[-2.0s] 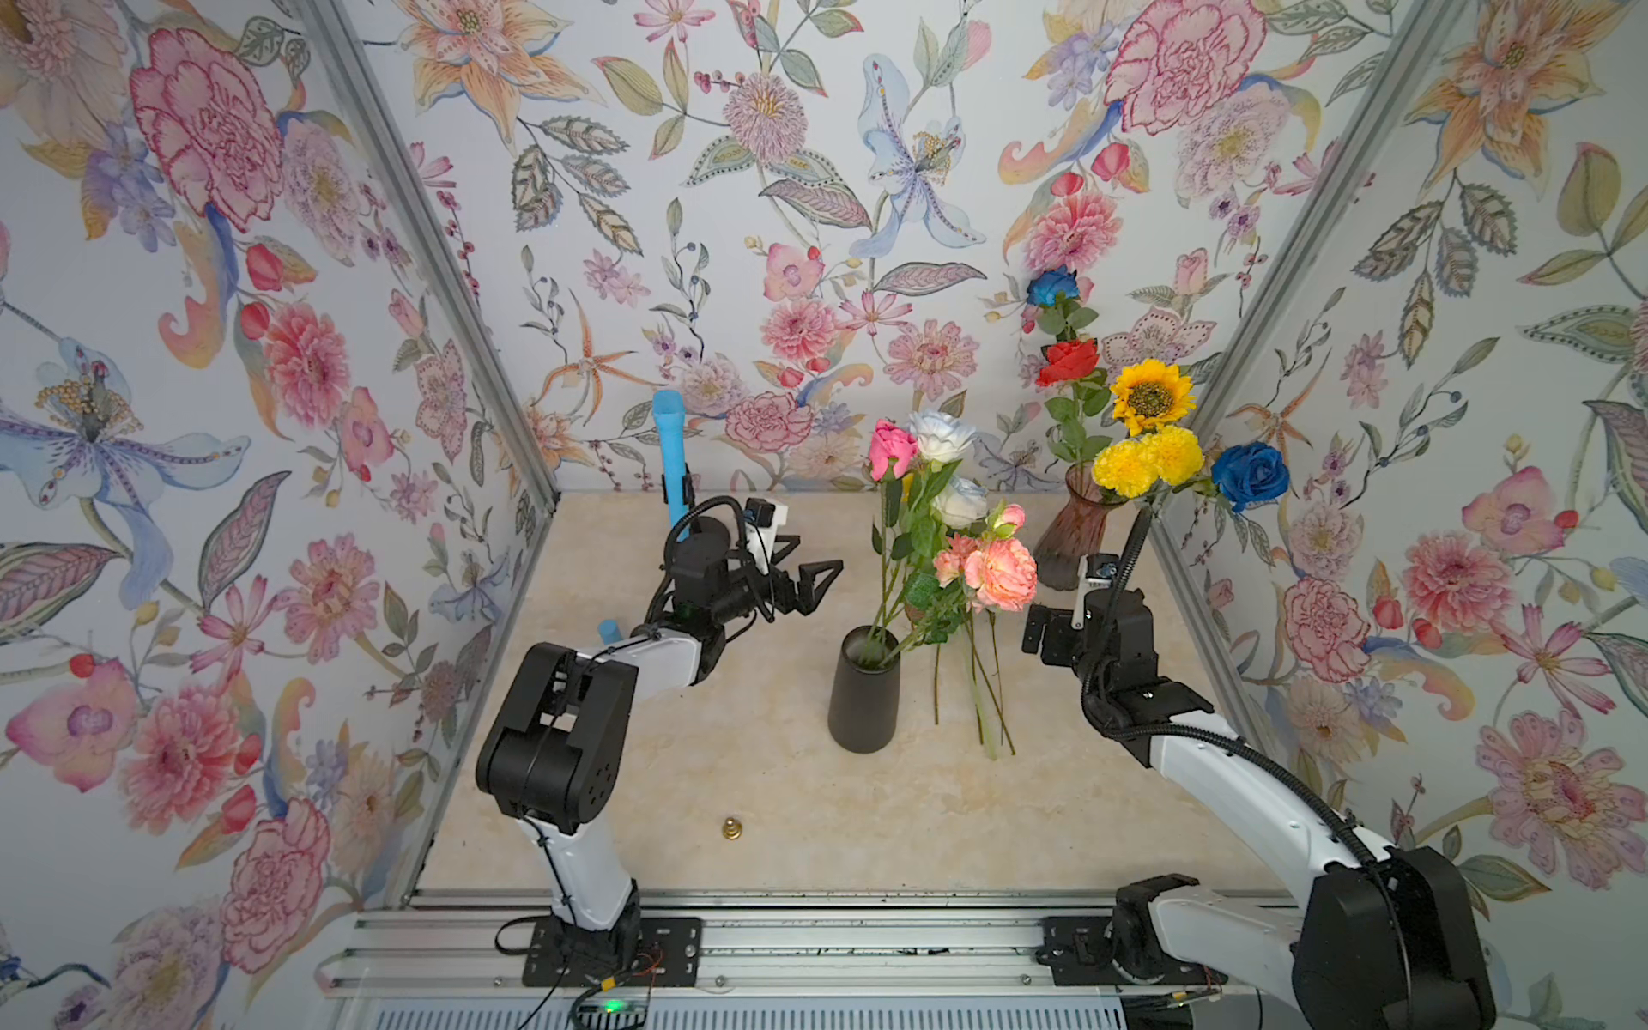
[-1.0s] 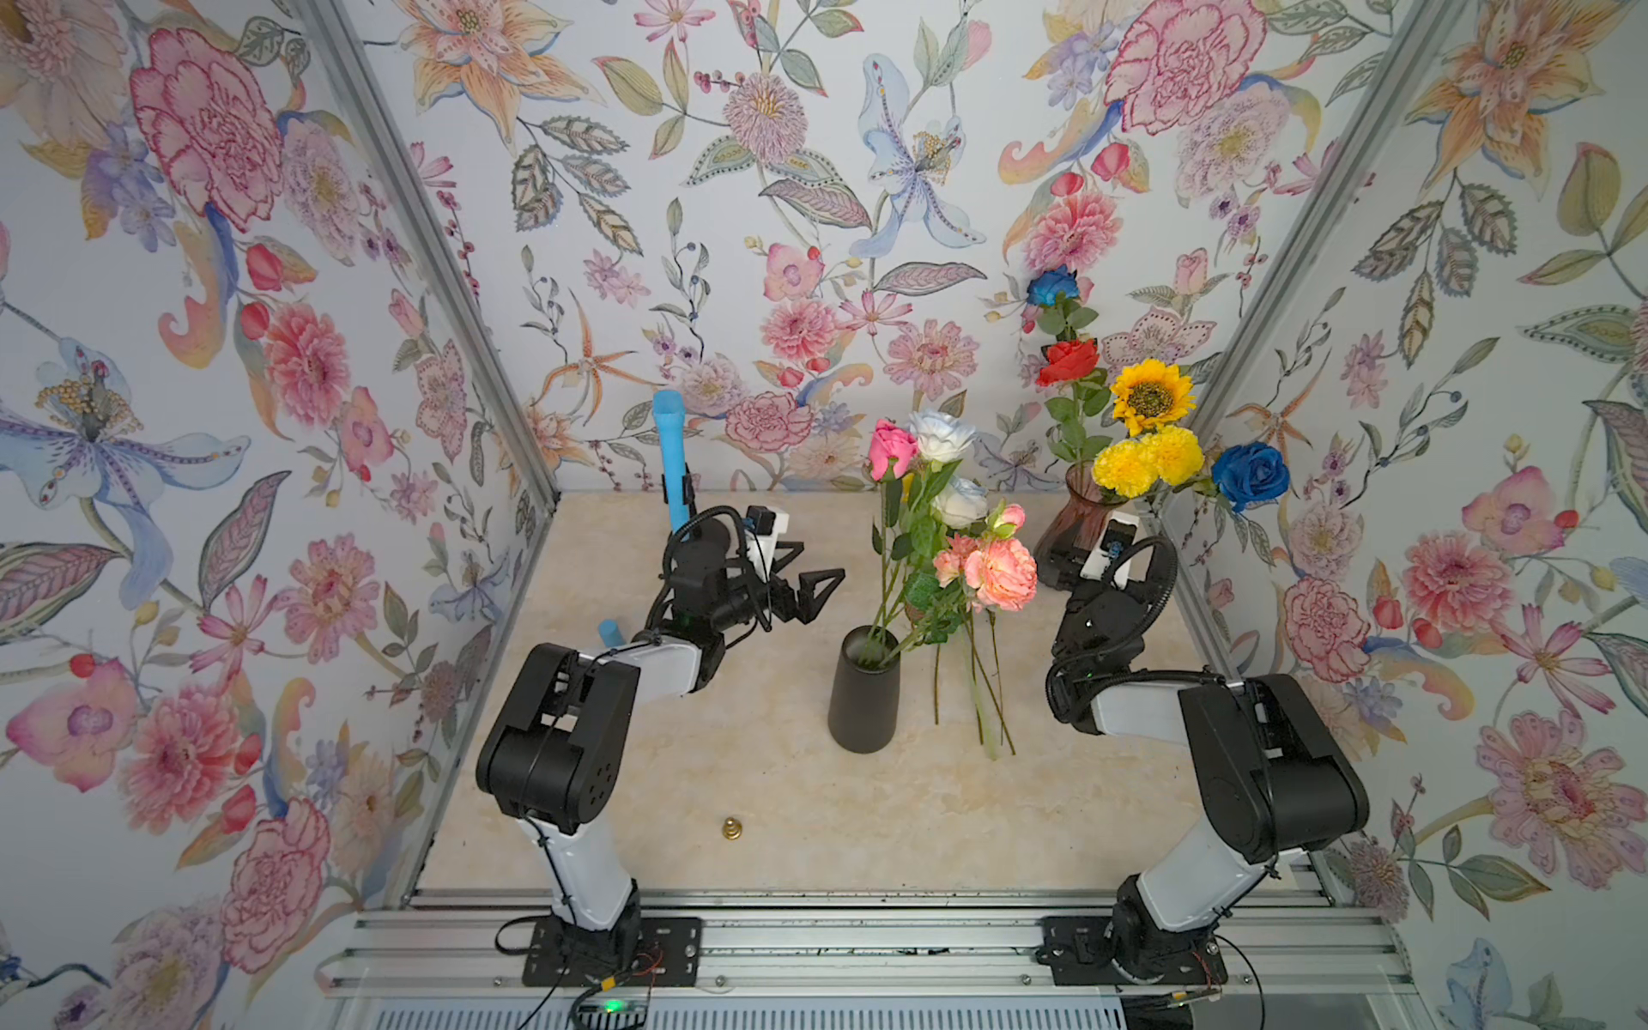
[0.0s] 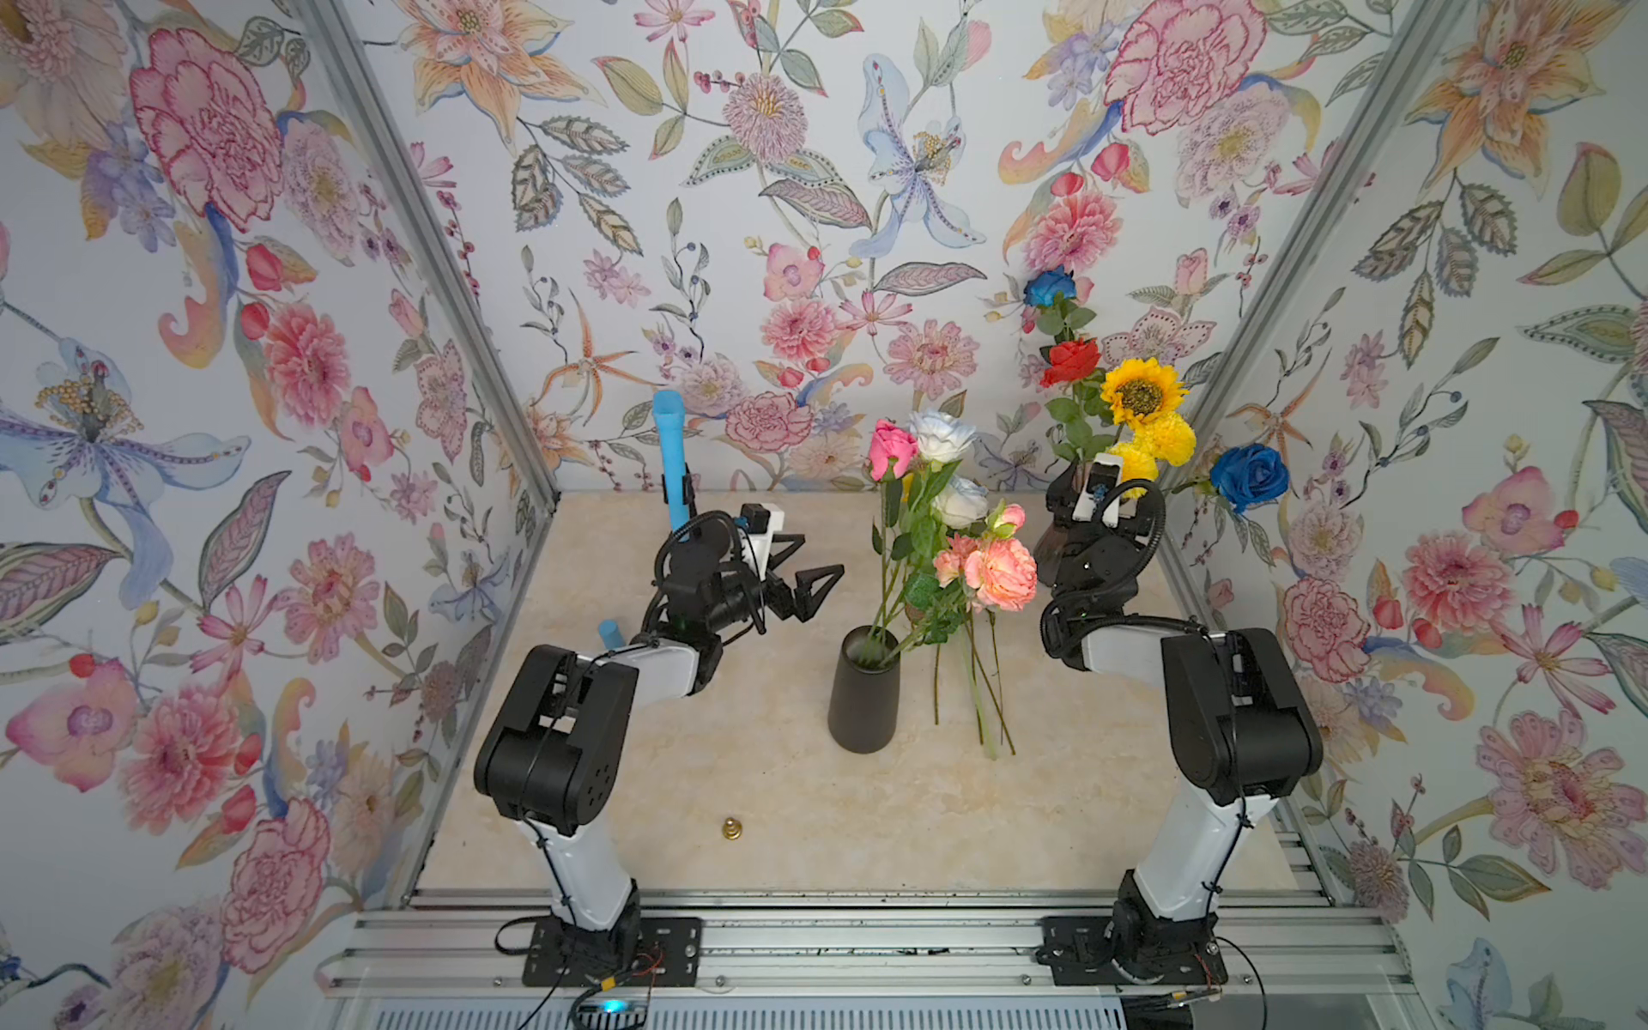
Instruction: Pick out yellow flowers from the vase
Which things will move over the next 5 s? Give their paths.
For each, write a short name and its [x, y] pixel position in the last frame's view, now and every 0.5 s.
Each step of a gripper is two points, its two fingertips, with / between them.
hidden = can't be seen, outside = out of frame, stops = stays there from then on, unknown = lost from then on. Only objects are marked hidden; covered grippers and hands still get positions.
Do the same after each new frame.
robot's right gripper: [1077, 458]/[1144, 468] [1079, 466]/[1129, 472] [1075, 473]/[1127, 479] [1067, 484]/[1118, 489] [1081, 480]/[1109, 482] [1097, 477]/[1111, 478] [1113, 476]/[1116, 477] [1119, 472]/[1123, 473] [1111, 470]/[1114, 471] [1076, 474]/[1079, 473] [1086, 467]/[1089, 466]

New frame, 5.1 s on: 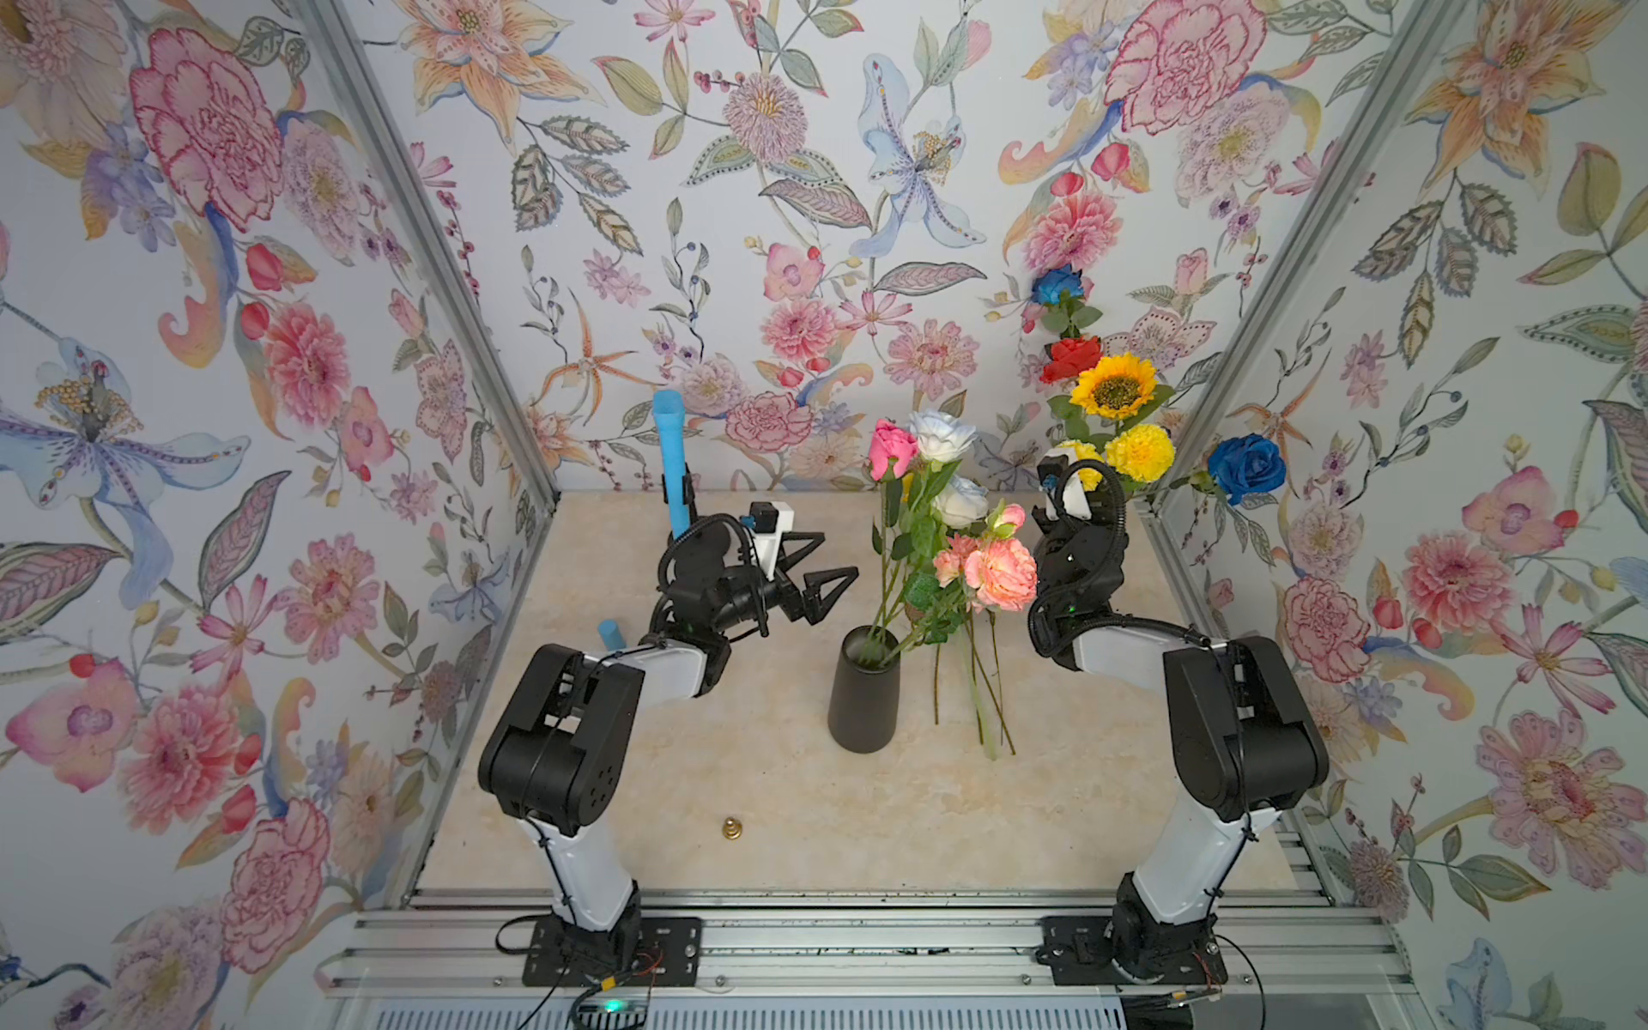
sunflower: [1110, 404] [1133, 402] [1112, 405] [1091, 409] [1073, 410] [1068, 399] [1063, 389] [1055, 387] stops
robot's left gripper: [825, 538]/[857, 571] [826, 538]/[858, 572] [829, 536]/[861, 571] [830, 536]/[861, 571] [830, 537]/[862, 571] [834, 538]/[866, 573] [837, 540]/[868, 575] [840, 543]/[871, 579] [841, 542]/[872, 578] [835, 517]/[873, 546] [828, 453]/[874, 478]
robot's right gripper: [1090, 464]/[1093, 463] [1102, 454]/[1105, 454] [1085, 461]/[1088, 461] [1111, 445]/[1115, 445] [1073, 467]/[1083, 466] [1066, 473]/[1091, 470] [1074, 471]/[1094, 469] [1091, 462]/[1102, 461] [1076, 470]/[1109, 467] [1059, 498]/[1114, 495] [1056, 522]/[1130, 521]

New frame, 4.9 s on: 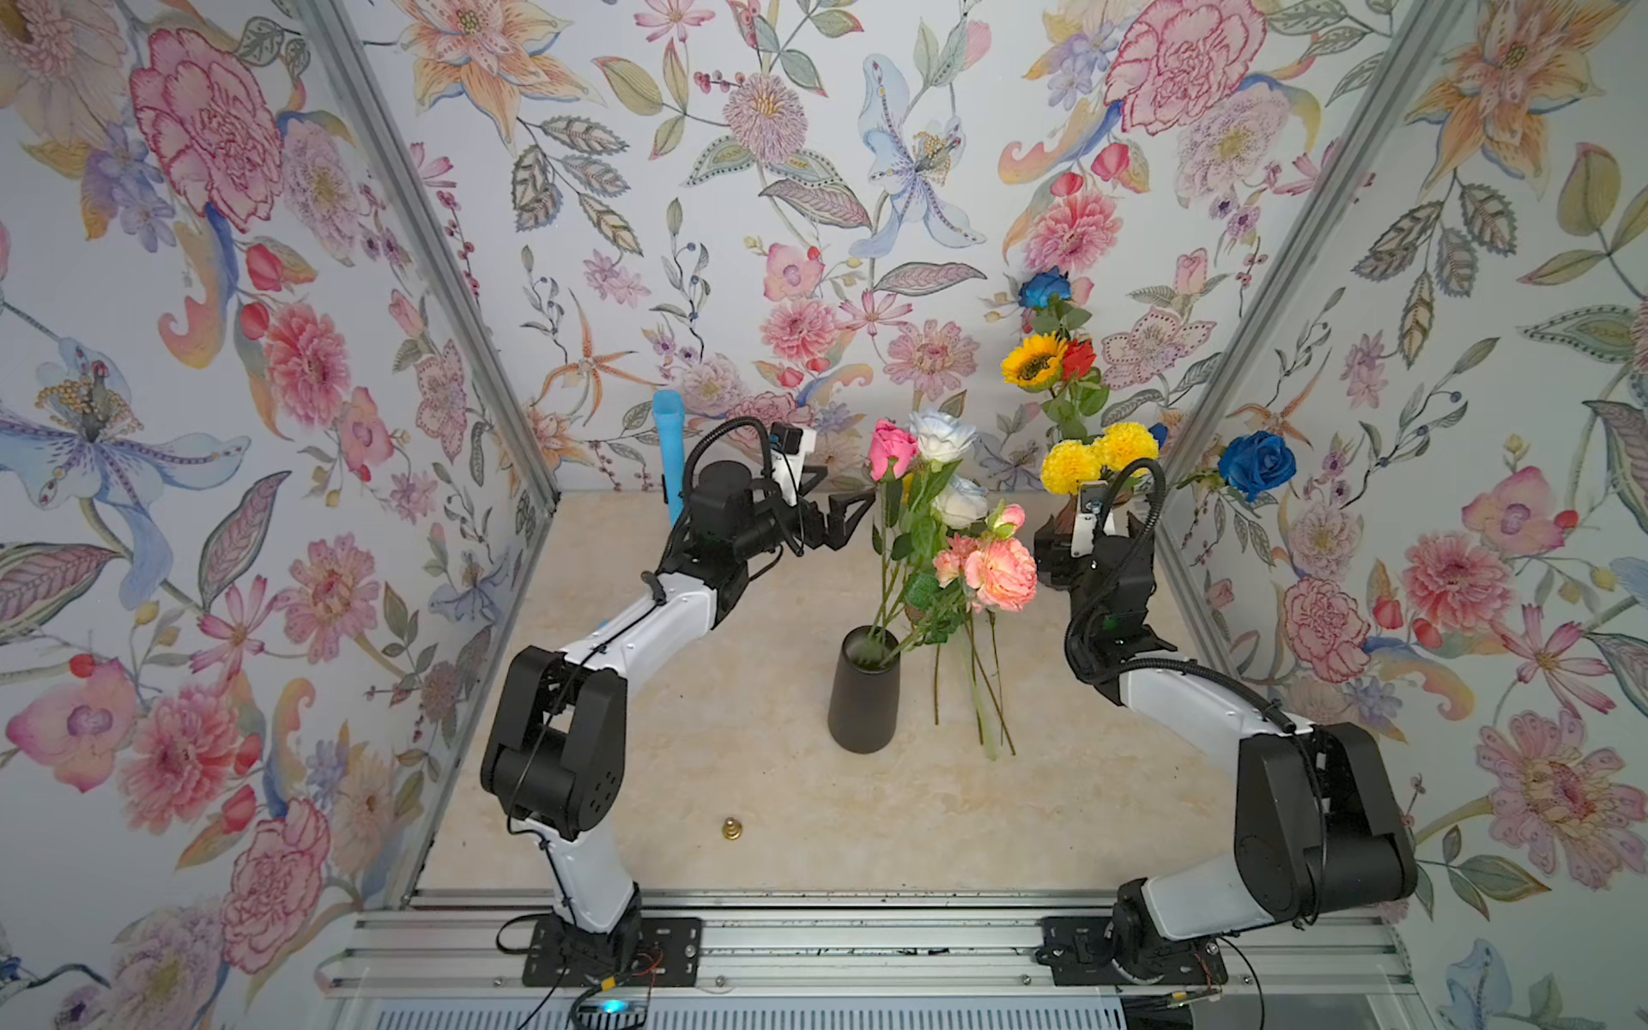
large blue rose: [1241, 469] [1241, 469] [1241, 469] [1239, 463] [1227, 457] [1190, 452] [1165, 455] [1195, 465] [1231, 471] [1243, 469] [1245, 464]
robot's left gripper: [827, 470]/[873, 495] [827, 417]/[875, 440] [819, 422]/[866, 444] [786, 476]/[832, 499] [768, 509]/[813, 531] stops
robot's right gripper: [1054, 519]/[1127, 517] [1049, 562]/[1120, 567] [1079, 603]/[1138, 626] [1102, 514]/[1137, 539] [1089, 484]/[1108, 504] [1073, 486]/[1089, 504] [1075, 490]/[1099, 503] [1102, 489]/[1125, 503] [1157, 482]/[1171, 500] [1125, 498]/[1143, 518] [1089, 532]/[1108, 548]

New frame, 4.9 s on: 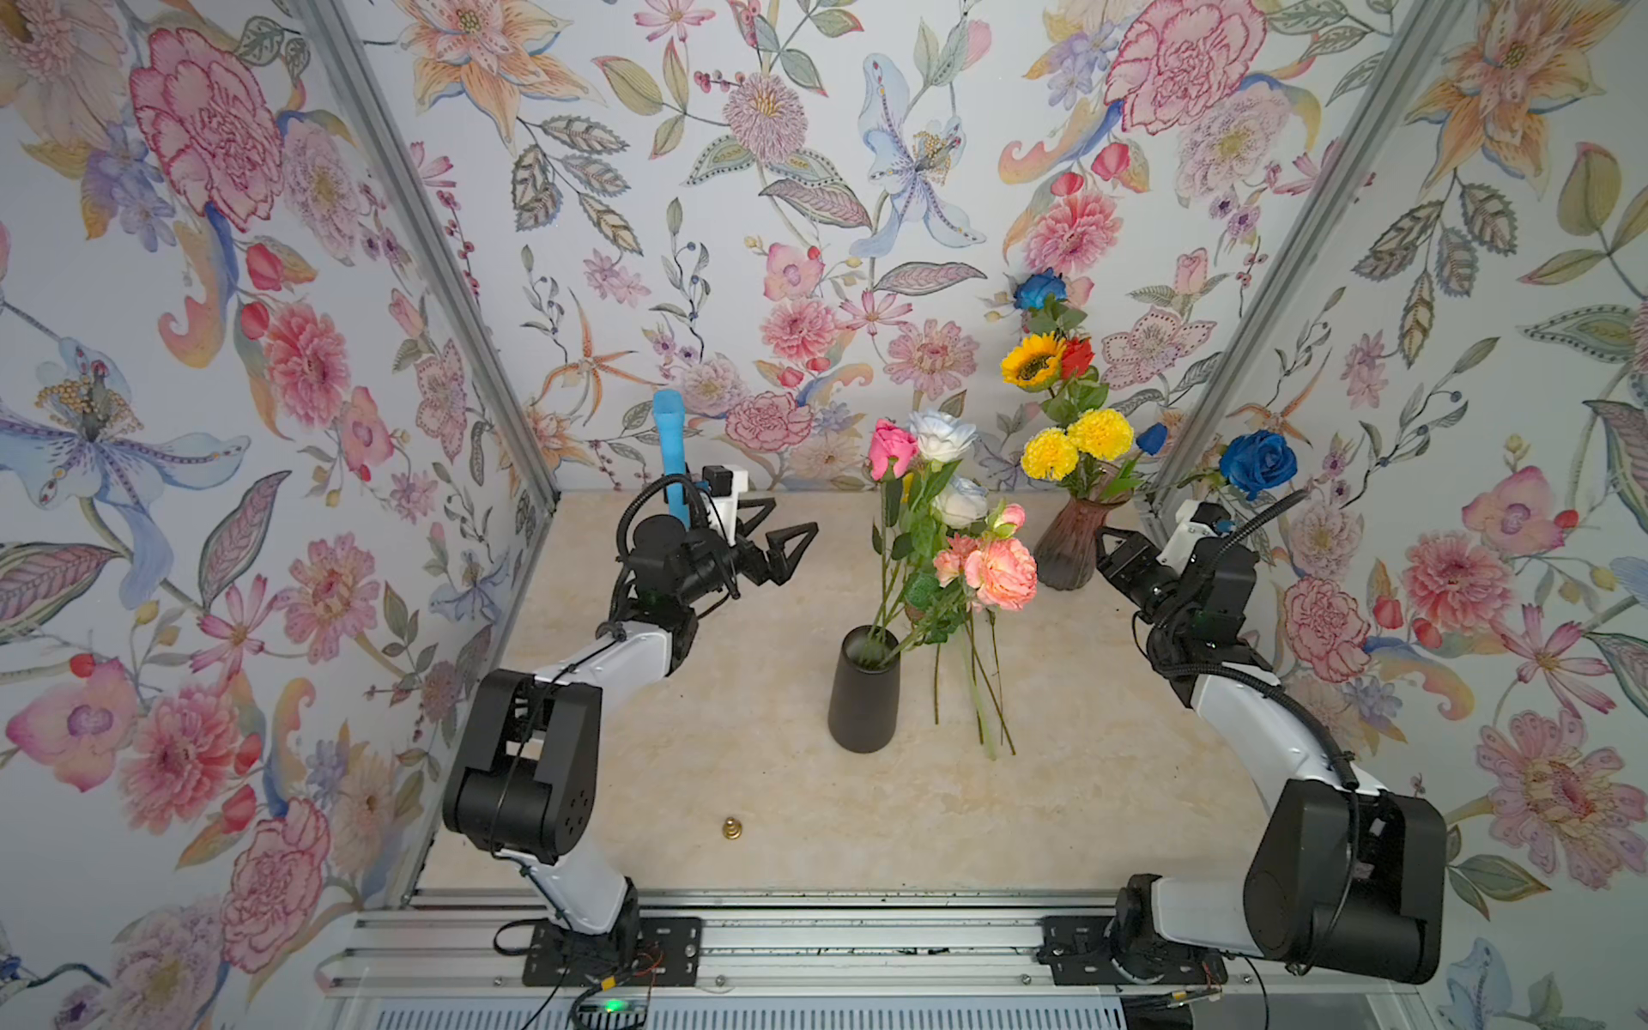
yellow carnation: [1100, 451] [1097, 448] [1094, 445] [1092, 443] [1092, 443] [1094, 443] [1099, 437] [1126, 421] [1149, 409] [1176, 398] [1205, 386]
large blue rose: [1241, 469] [1262, 447] [1283, 426] [1300, 410] stops
robot's right gripper: [1098, 530]/[1117, 546] [1049, 539]/[1067, 552] [1105, 452]/[1126, 467] [1094, 445]/[1114, 459] [1084, 451]/[1106, 462] [1080, 450]/[1106, 459] [1079, 449]/[1092, 453] [1103, 436]/[1106, 437] [1137, 416]/[1139, 416] [1188, 359]/[1191, 359] [1208, 374]/[1211, 374]

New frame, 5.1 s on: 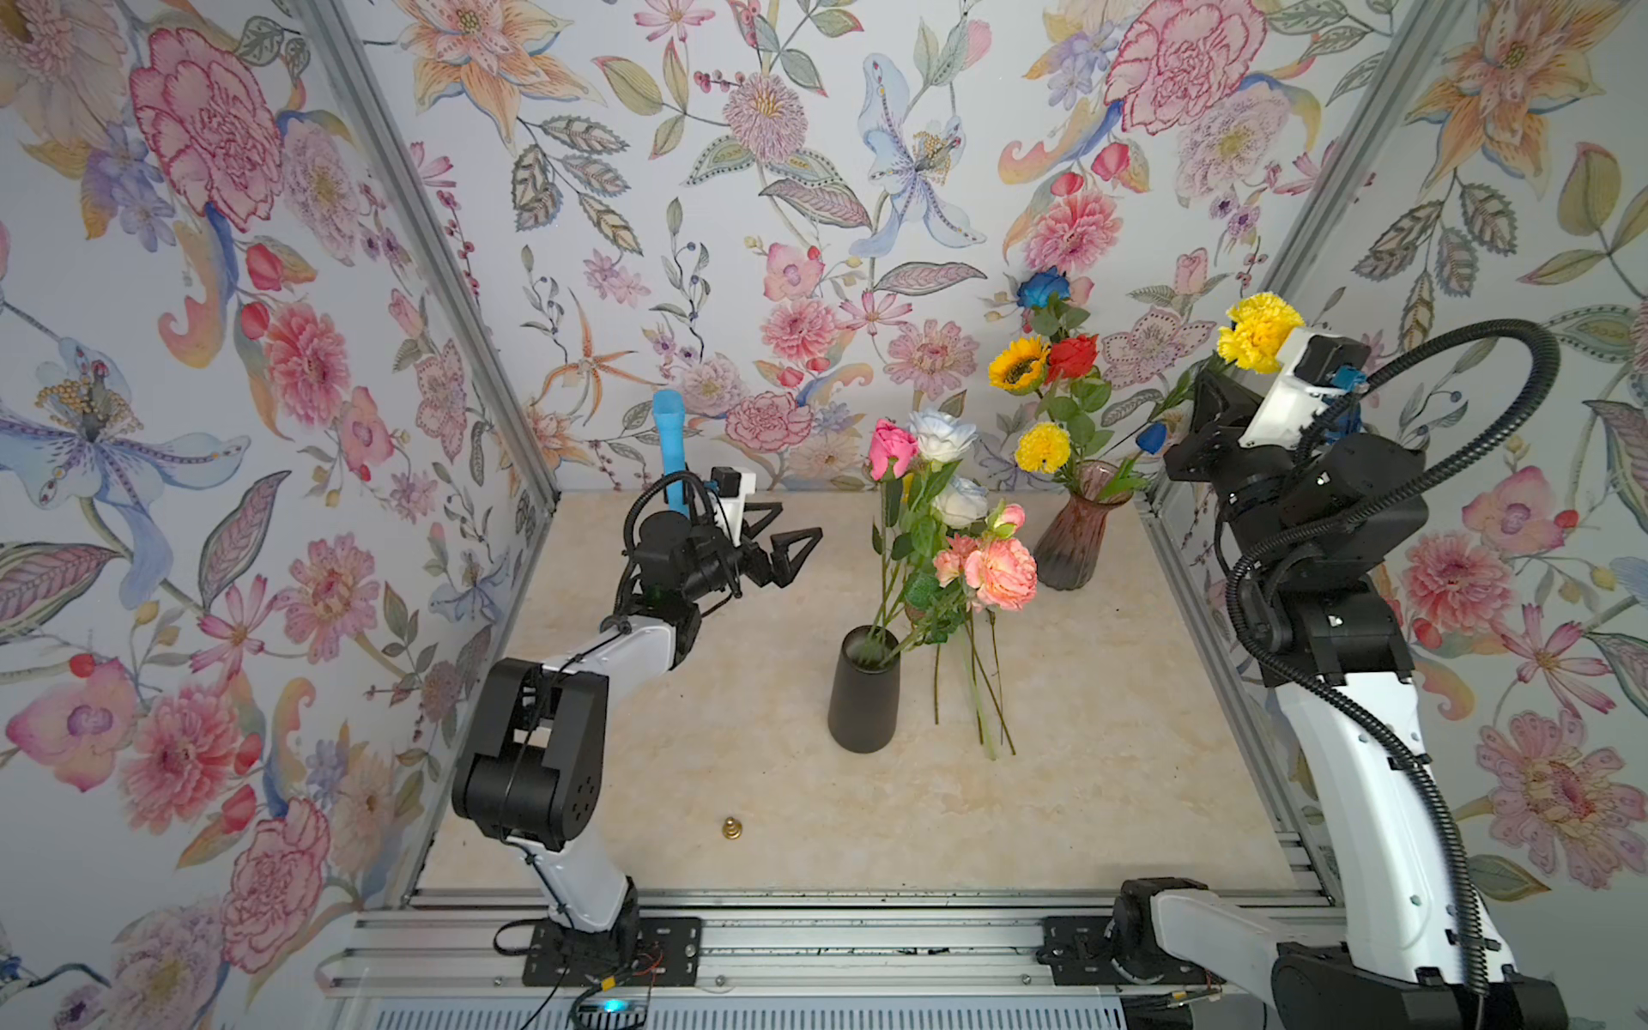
yellow carnation: [1210, 384] [1092, 402] [999, 360] [924, 376] [915, 381] [912, 384] [912, 384] [912, 384] [914, 391] [917, 404] [904, 409]
robot's left gripper: [781, 507]/[819, 532] [789, 506]/[826, 536] [799, 515]/[834, 546] [818, 513]/[850, 544] [832, 525]/[845, 537] [847, 533]/[848, 534] [852, 524]/[852, 525] [858, 525]/[859, 526] [859, 540]/[860, 541] [866, 553]/[866, 553] [869, 556]/[870, 557]
robot's right gripper: [1200, 375]/[1204, 375] [1080, 406]/[1081, 406] [990, 370]/[991, 370] [922, 374]/[923, 374] [902, 382]/[904, 382] [904, 385]/[905, 384] [908, 397]/[924, 394] [936, 408]/[965, 402] [981, 423]/[1017, 422] [1027, 422]/[1072, 427] [1037, 508]/[1075, 517]

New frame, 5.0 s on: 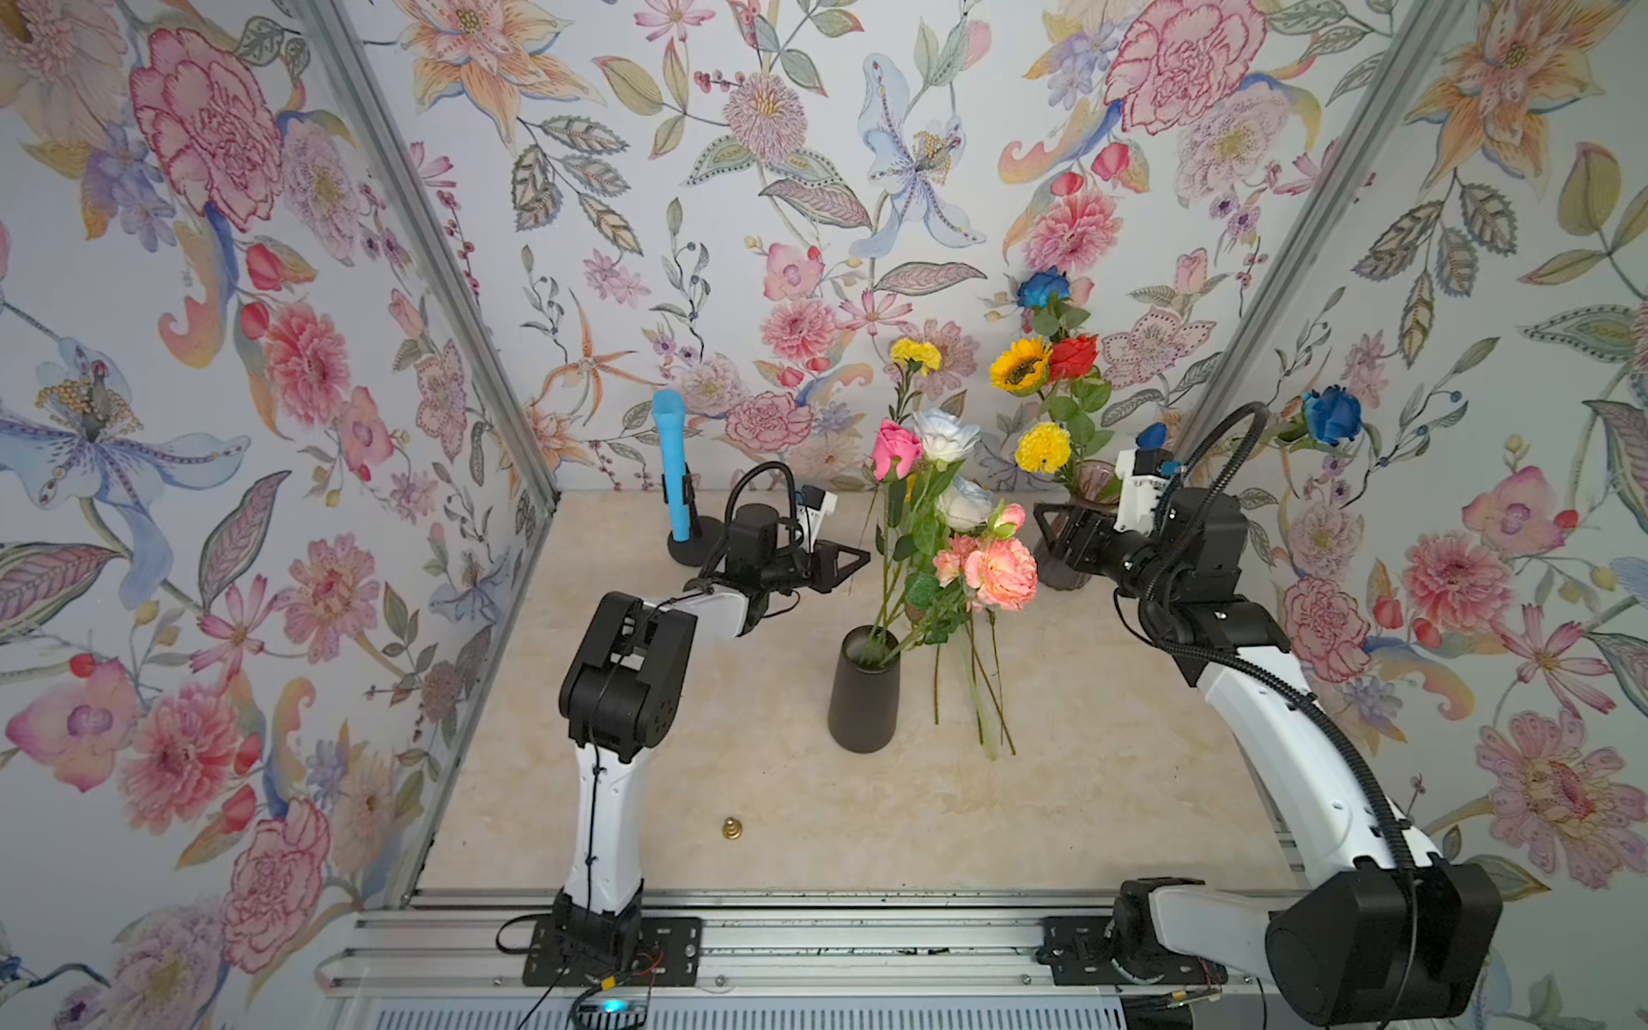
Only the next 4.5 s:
yellow carnation: [904, 409] [941, 453] [959, 482] [961, 492] [963, 502] [963, 502] [950, 479] [963, 453] hidden hidden
robot's left gripper: [869, 556]/[870, 557] [878, 566]/[879, 566] [885, 593]/[885, 594] [886, 599]/[887, 599] [885, 597]/[885, 598] [885, 596]/[886, 597] [882, 598]/[887, 602] [837, 554]/[874, 575] [827, 533]/[865, 554] [821, 531]/[859, 551]
robot's right gripper: [1037, 508]/[1075, 517] [969, 560]/[990, 571] [935, 538]/[950, 547] [916, 508]/[930, 518] [919, 535]/[935, 546] [916, 519]/[929, 529] [914, 531]/[916, 531] [925, 524]/[926, 524] [942, 542]/[943, 542] [954, 576]/[956, 576]

